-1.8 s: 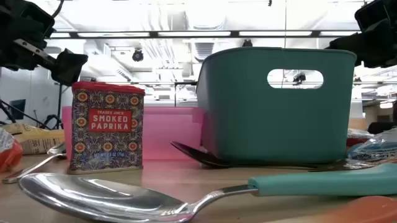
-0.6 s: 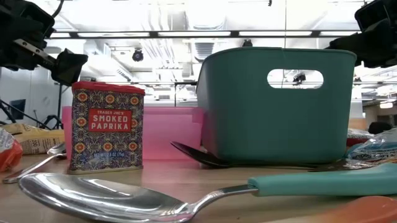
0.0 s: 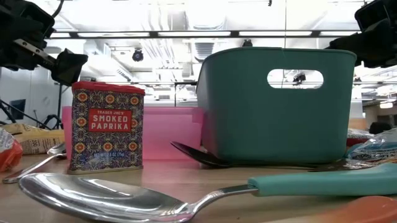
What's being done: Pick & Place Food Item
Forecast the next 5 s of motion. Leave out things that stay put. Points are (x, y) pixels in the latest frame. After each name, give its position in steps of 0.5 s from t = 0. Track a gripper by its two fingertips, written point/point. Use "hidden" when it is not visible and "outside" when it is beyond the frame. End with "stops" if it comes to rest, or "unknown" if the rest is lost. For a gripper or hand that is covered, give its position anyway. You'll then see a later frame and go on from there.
robot's left gripper: (86, 59)/(37, 28) (86, 59)/(37, 28) (86, 59)/(37, 28) (86, 59)/(37, 28) (94, 31)/(54, 0) (103, 22)/outside outside outside outside outside outside
robot's right gripper: (332, 45)/(330, 45) (332, 45)/(330, 46) (331, 40)/(330, 41) (304, 28)/(304, 30) (306, 24)/(305, 26) (306, 13)/(306, 15) (305, 30)/(305, 32) (306, 30)/(306, 32) (307, 33)/(307, 35) (305, 59)/(306, 61) (306, 61)/(310, 69)

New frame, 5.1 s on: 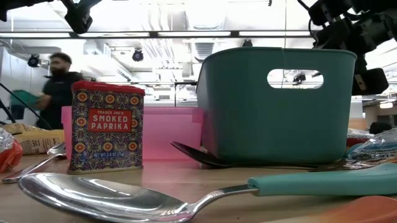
red and silver snack bag: (352, 139) (352, 139) (352, 139) (352, 140) (352, 140) (352, 141) (352, 141) (354, 136) (353, 127) (348, 113) (332, 87)
robot's left gripper: outside outside (113, 5)/outside (114, 8)/outside stops
robot's right gripper: (305, 64)/(312, 77) (320, 66)/(336, 81) (358, 96)/(373, 102) (353, 118)/(370, 122) (356, 135)/(374, 136) (350, 140)/(368, 142) (355, 141)/(356, 141) (341, 127)/(341, 128) (333, 110)/(333, 110) (328, 91)/(328, 91) (320, 67)/(320, 67)

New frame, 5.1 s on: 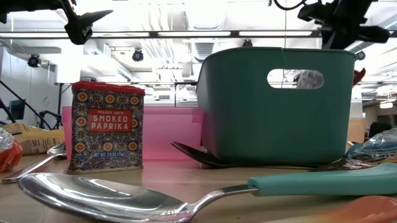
red and silver snack bag: (329, 82) (333, 83) (332, 92) (331, 104) (329, 115) (333, 120) (335, 122) stops
robot's left gripper: (114, 10)/outside (114, 10)/outside (114, 10)/outside (114, 10)/outside (114, 10)/outside (114, 12)/outside (114, 13)/outside (114, 13)/outside (113, 15)/outside (119, 39)/outside (124, 36)/outside
robot's right gripper: (322, 63)/(322, 63) (325, 66)/(325, 66) (323, 84)/(323, 84) (322, 98)/(322, 98) (321, 105)/(321, 105) (327, 111)/(327, 111) (334, 116)/(336, 115) (330, 118)/(340, 112) (325, 100)/(342, 98) (336, 81)/(355, 84) (373, 101)/(392, 99)

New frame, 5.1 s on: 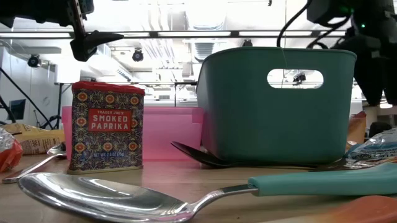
small grey-blue packet: hidden hidden hidden hidden hidden (355, 104) (311, 63) (277, 51) (271, 65) hidden hidden
robot's right gripper: (376, 107)/(396, 107) outside outside outside (390, 146)/(392, 146) (356, 97)/(358, 98) (305, 55)/(306, 56) (271, 50)/(273, 51) (270, 80)/(272, 80) (271, 110)/(273, 110) (275, 133)/(276, 133)

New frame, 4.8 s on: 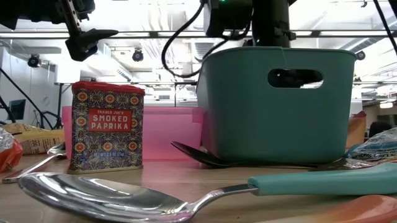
robot's left gripper: (117, 32)/outside (117, 32)/outside (117, 32)/outside (117, 32)/outside (118, 28)/outside (116, 41)/(117, 1) (90, 70)/(84, 40) (45, 100)/(28, 82) (50, 110)/(31, 111) (53, 128)/(34, 141) (48, 138)/(34, 152)
robot's right gripper: (273, 126)/(275, 126) (276, 136)/(278, 136) (275, 137)/(281, 135) (272, 138)/(286, 135) (262, 110)/(282, 111) (251, 69)/(269, 75) (257, 61)/(272, 65) (276, 45)/(290, 49) (283, 54)/(296, 56) (288, 62)/(302, 62) (289, 62)/(301, 62)

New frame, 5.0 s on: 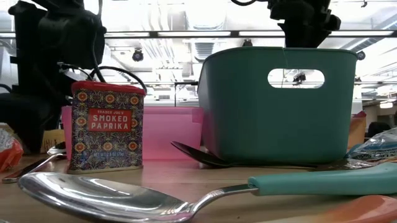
yellow snack bag: (31, 139) (27, 137) (27, 119) (44, 83) (81, 55) (118, 28) (141, 10) (144, 6) (146, 4) (152, 8) (157, 13)
robot's left gripper: (48, 138)/(34, 152) (41, 139)/(41, 139) (39, 117)/(39, 117) (69, 47)/(69, 47) outside outside outside outside outside outside outside
robot's right gripper: (289, 62)/(301, 62) (289, 62)/(301, 62) (288, 60)/(299, 60) outside/(244, 14) outside outside outside outside outside outside outside

